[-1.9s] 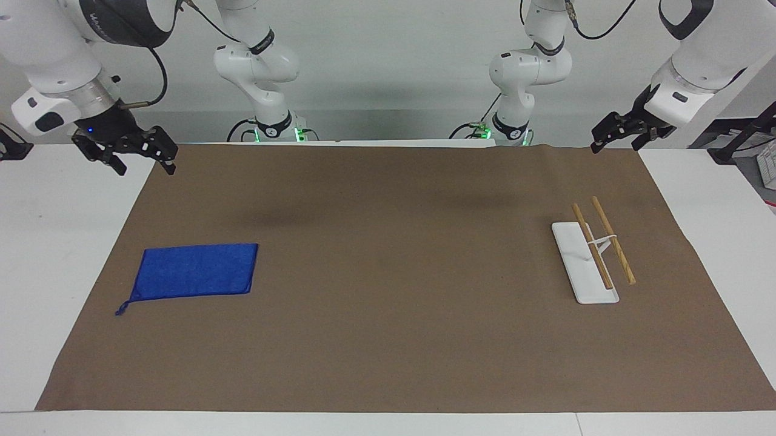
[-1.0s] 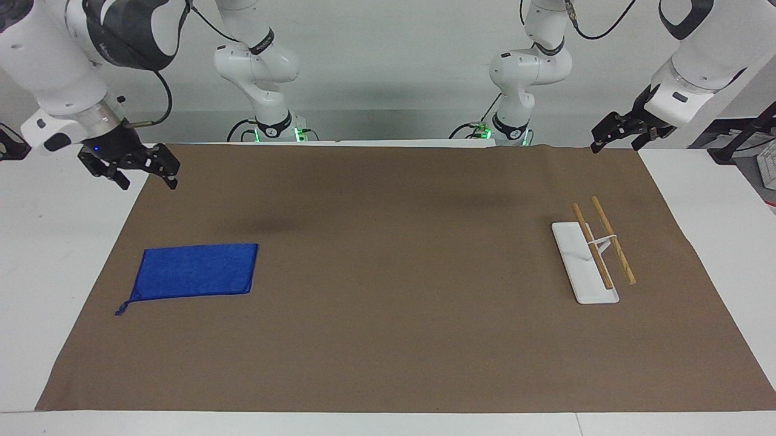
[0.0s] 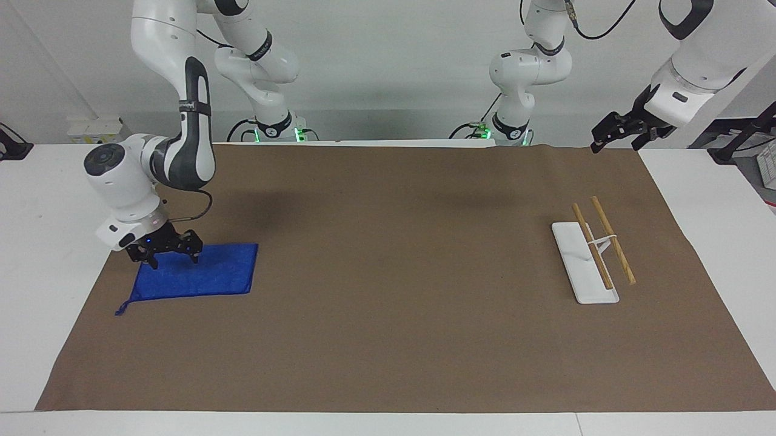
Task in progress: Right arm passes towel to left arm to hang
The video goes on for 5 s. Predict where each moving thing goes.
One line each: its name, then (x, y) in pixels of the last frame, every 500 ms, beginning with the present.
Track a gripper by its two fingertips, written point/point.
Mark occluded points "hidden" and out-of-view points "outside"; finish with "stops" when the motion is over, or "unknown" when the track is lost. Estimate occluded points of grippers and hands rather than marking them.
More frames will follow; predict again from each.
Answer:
blue towel: (195, 271) (195, 271) (195, 271) (217, 268) (268, 246) (354, 219) (435, 200) (483, 185) (492, 173) stops
robot's left gripper: (597, 149)/(635, 146) (597, 149)/(635, 146) (597, 149)/(635, 146) (597, 149)/(635, 146) (597, 149)/(635, 146) (596, 150)/(633, 146) (584, 191)/(593, 168) (558, 213)/(547, 186) (539, 212)/(530, 182) (532, 203)/(526, 172) (530, 198)/(526, 167)
robot's right gripper: (158, 266)/(195, 261) (163, 272)/(198, 266) (178, 272)/(189, 270) (199, 264)/(201, 263) (254, 233)/(256, 233) (351, 200)/(352, 201) (419, 190)/(420, 191) (473, 169)/(473, 170) (485, 156)/(485, 157) stops

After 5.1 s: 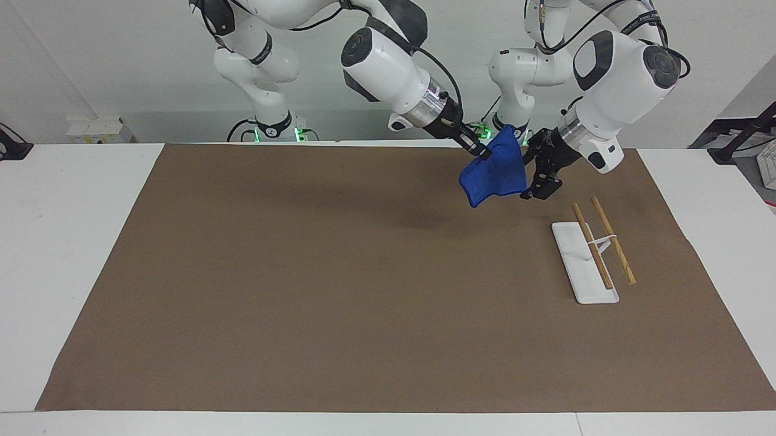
blue towel: (495, 170) (495, 170) (495, 170) (495, 171) (495, 171) (509, 197) (528, 212) (567, 224) (600, 232) (616, 235) (620, 237)
robot's left gripper: (526, 197)/(522, 166) (516, 196)/(514, 171) (510, 185)/(510, 184) (511, 185)/(511, 185) (511, 186)/(511, 185) (512, 187)/(512, 187) (536, 199)/(536, 199) (591, 214)/(591, 214) (629, 223)/(629, 222) (656, 224)/(656, 224) (666, 227)/(666, 226)
robot's right gripper: (487, 155)/(487, 156) (487, 156)/(488, 157) (487, 156)/(488, 157) (487, 157)/(488, 157) (487, 157)/(488, 158) (479, 150)/(493, 162) (431, 185)/(461, 189) (292, 223)/(328, 223) (177, 212)/(215, 213) (136, 187)/(178, 191) (133, 166)/(178, 167)

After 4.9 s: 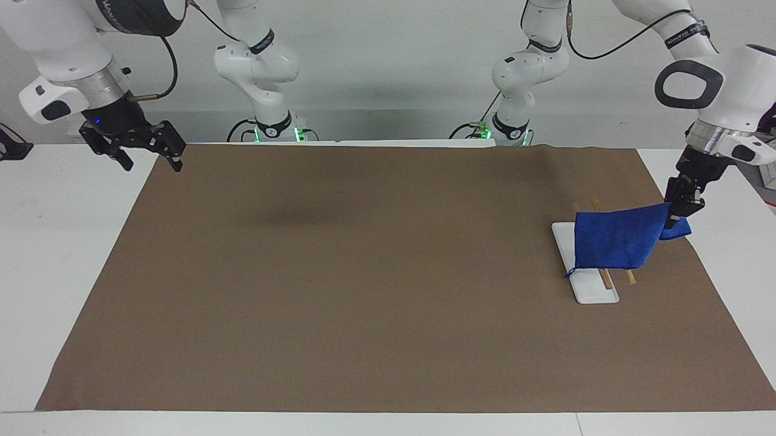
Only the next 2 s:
blue towel: (621, 236) (613, 242) (604, 247) stops
robot's left gripper: (668, 225)/(668, 225) (655, 229)/(654, 228) (669, 228)/(662, 214) (691, 208)/(691, 185) (638, 171)/(667, 157)

